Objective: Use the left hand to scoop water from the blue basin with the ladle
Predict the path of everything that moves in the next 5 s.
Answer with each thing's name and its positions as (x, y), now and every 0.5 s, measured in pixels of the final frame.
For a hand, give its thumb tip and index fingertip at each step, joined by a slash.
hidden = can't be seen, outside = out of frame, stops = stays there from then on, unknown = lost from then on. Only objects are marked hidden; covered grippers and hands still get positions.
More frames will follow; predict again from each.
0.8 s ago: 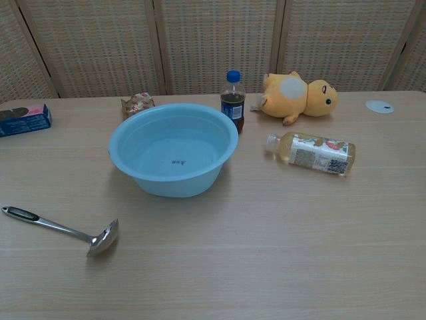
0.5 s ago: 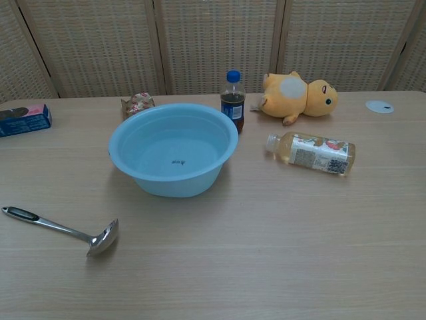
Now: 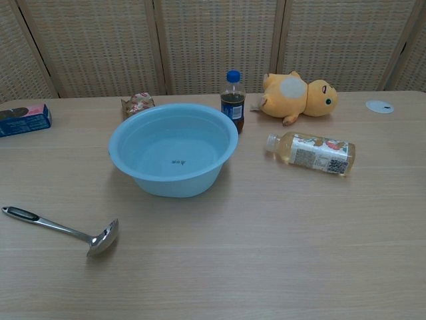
steel ladle: (69, 231) (69, 231) (69, 231) (69, 231) (69, 231) (70, 231) (71, 226) (72, 209) (73, 167) (94, 93) (123, 95)
left robot hand: outside (0, 190)/(3, 171) (13, 204)/(21, 189) (24, 217)/(36, 205) (29, 222)/(40, 212) (33, 223)/(41, 214) (32, 215)/(39, 206) (28, 194)/(34, 185) (25, 148)/(31, 138) (44, 73)/(49, 63) (81, 75)/(86, 66)

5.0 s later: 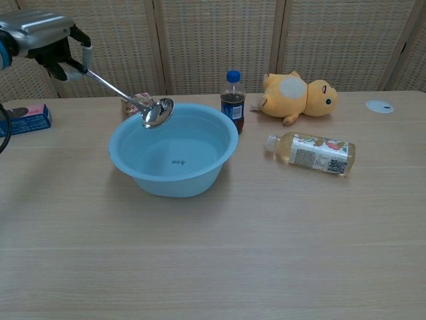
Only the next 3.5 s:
steel ladle: (123, 95) (152, 108) (175, 119) (184, 129) (186, 128) (181, 117) (173, 111) (167, 108)
left robot hand: (81, 75)/(86, 66) (115, 84)/(120, 74) (143, 91)/(149, 82) (153, 97)/(160, 90) (154, 95)/(161, 89) (147, 83)/(155, 77) (137, 75)/(144, 70) (128, 70)/(135, 65)

